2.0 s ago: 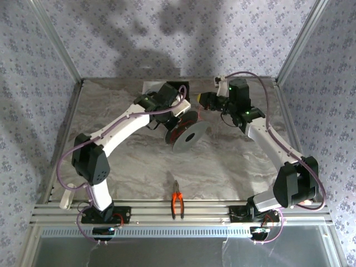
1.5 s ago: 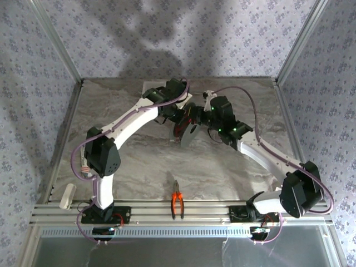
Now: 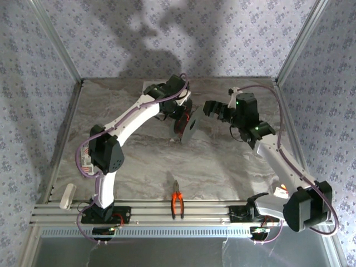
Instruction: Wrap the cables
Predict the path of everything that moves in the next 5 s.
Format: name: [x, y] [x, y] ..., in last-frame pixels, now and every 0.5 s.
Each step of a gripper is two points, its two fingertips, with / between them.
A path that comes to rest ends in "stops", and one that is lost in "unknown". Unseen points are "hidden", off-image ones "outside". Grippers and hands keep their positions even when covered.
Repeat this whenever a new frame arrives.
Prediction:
gray cable spool: [187, 122] [186, 121] [184, 121] [183, 120] [183, 121] [183, 121] [182, 119] [180, 118] [176, 116] [175, 112] [175, 111]
thin red cable: [185, 120] [187, 120] [188, 120] [190, 121] [189, 122] [189, 122] [187, 121] [176, 120] [174, 119] [174, 116] [174, 115]
robot's left gripper: [178, 114]/[179, 115] [180, 112]/[181, 112] [182, 113]/[182, 113] [182, 112]/[187, 116] [181, 113]/[187, 117] [180, 113]/[185, 117] [180, 112]/[181, 113] [175, 113]/[175, 113] [170, 102]/[171, 102] [166, 106]/[167, 106] [165, 106]/[166, 106]
robot's right gripper: [206, 105]/[222, 109] [196, 110]/[208, 114] [199, 112]/[199, 112] [199, 112]/[199, 112] [198, 114]/[198, 114] [196, 113]/[197, 113] [196, 112]/[196, 112] [193, 102]/[208, 106] [188, 112]/[203, 116] [174, 109]/[181, 114] [167, 106]/[171, 110]

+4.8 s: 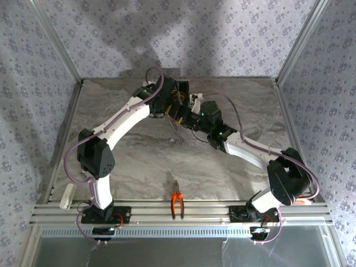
gray cable spool: [175, 111] [174, 110] [174, 110] [174, 110] [170, 106] [168, 105] [168, 105] [169, 104] [169, 103] [169, 102] [171, 100]
thin red cable: [174, 116] [173, 115] [172, 114] [172, 112] [168, 109] [167, 108] [167, 108] [168, 107] stops
robot's left gripper: [166, 106]/[166, 106] [163, 106]/[164, 105] [161, 105]/[161, 105] [162, 106]/[163, 106] [154, 99]/[155, 99] [156, 103]/[157, 102] [158, 103]/[159, 102] [159, 102]/[159, 101] [159, 101]/[160, 100] [158, 100]/[158, 100] [153, 98]/[154, 98]
robot's right gripper: [168, 109]/[173, 113] [166, 107]/[168, 110] [165, 108]/[165, 108] [168, 111]/[168, 111] [172, 120]/[175, 122] [161, 111]/[164, 115] [159, 108]/[161, 111] [160, 107]/[161, 110] [160, 107]/[161, 107] [168, 111]/[168, 111] [177, 119]/[177, 119]

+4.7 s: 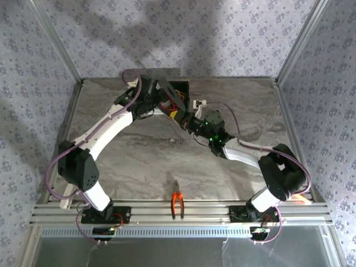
gray cable spool: [169, 101] [172, 100] [175, 98] [178, 96] [174, 102] [174, 97] [174, 97] [172, 95] [168, 99] [171, 101] [176, 101]
thin red cable: [170, 105] [169, 105] [169, 105] [169, 106] [167, 112] [172, 109] [174, 107] [174, 110] [169, 112] [172, 112] [177, 110]
robot's left gripper: [155, 98]/[155, 98] [151, 97]/[152, 97] [155, 98]/[156, 97] [164, 95]/[164, 95] [161, 101]/[162, 101] [162, 98]/[162, 98] [162, 99]/[163, 99] [160, 97]/[161, 97] [153, 100]/[153, 99] [157, 100]/[157, 100] [161, 100]/[161, 100]
robot's right gripper: [172, 114]/[172, 114] [181, 123]/[181, 123] [192, 130]/[192, 130] [203, 135]/[203, 135] [190, 129]/[197, 131] [170, 122]/[178, 123] [164, 118]/[170, 118] [172, 126]/[172, 126] [182, 136]/[182, 136] [187, 133]/[187, 133] [199, 123]/[199, 123]

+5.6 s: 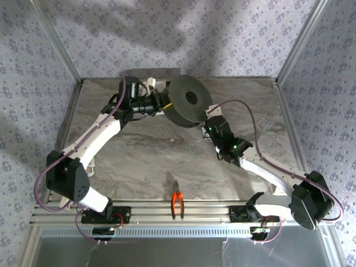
gray cable spool: [187, 101] [191, 99] [189, 93] [188, 91] [191, 89] [197, 86] [198, 83] stops
thin red cable: [188, 108] [191, 106] [188, 103] [182, 104] [185, 101] [192, 98] stops
robot's left gripper: [172, 101]/[172, 101] [175, 99]/[175, 99] [174, 93]/[174, 93] [171, 92]/[171, 92] [177, 91]/[177, 91] [183, 90]/[183, 89] [183, 87]/[183, 87] stops
robot's right gripper: [210, 119]/[210, 119] [211, 118]/[216, 117] [201, 132]/[212, 127] [202, 138]/[212, 134] [191, 129]/[195, 130] [186, 120]/[189, 121] [186, 119]/[189, 120] [190, 118]/[192, 119] [189, 119]/[191, 120] stops

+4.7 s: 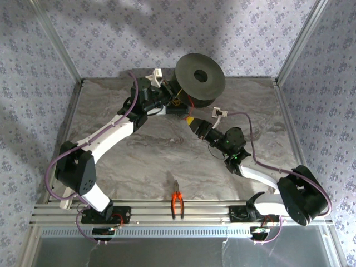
gray cable spool: [199, 81] [200, 81] [201, 81] [199, 87] [193, 101] [188, 115] [184, 126] [181, 132] [178, 139] [181, 141] [189, 138]
thin red cable: [192, 96] [192, 96] [192, 96] [191, 99] [187, 107] [184, 114] [180, 121] [177, 130] [173, 139] [175, 142] [182, 140]
robot's left gripper: [183, 85]/[183, 85] [184, 86]/[184, 86] [186, 86]/[186, 86] [182, 86]/[182, 86] [173, 95]/[173, 95] [171, 111]/[172, 111] [177, 119]/[177, 119] [181, 126]/[182, 126] [174, 141]/[175, 141] [174, 131]/[175, 131] [181, 130]/[181, 130]
robot's right gripper: [188, 118]/[189, 118] [188, 117]/[189, 117] [188, 117]/[188, 117] [199, 118]/[199, 118] [223, 119]/[223, 119] [218, 112]/[218, 112] [213, 108]/[213, 108] [212, 106]/[212, 106] [216, 95]/[216, 95] [208, 109]/[216, 109] [201, 129]/[209, 127]

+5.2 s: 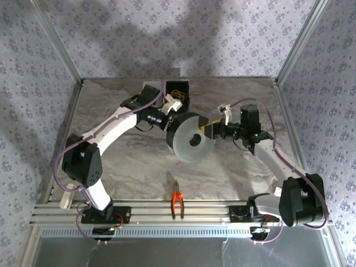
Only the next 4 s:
gray cable spool: [191, 138] [189, 137] [186, 138] [184, 138] [181, 139] [177, 140] stops
thin red cable: [184, 140] [183, 141] [181, 143] [179, 145] [177, 147] [174, 151] stops
robot's left gripper: [181, 128]/[182, 128] [179, 126]/[179, 126] [178, 116]/[183, 119] [159, 100]/[173, 104] [131, 109]/[152, 113] [125, 121]/[146, 123] [115, 120]/[137, 121] [89, 138]/[109, 132] [93, 128]/[112, 124]
robot's right gripper: [201, 129]/[207, 125] [203, 127]/[204, 126] [198, 133]/[199, 133] [199, 131]/[199, 131] [193, 129]/[194, 130] [191, 129]/[192, 130] [199, 126]/[210, 128] [236, 132]/[256, 131] [237, 131]/[256, 132]

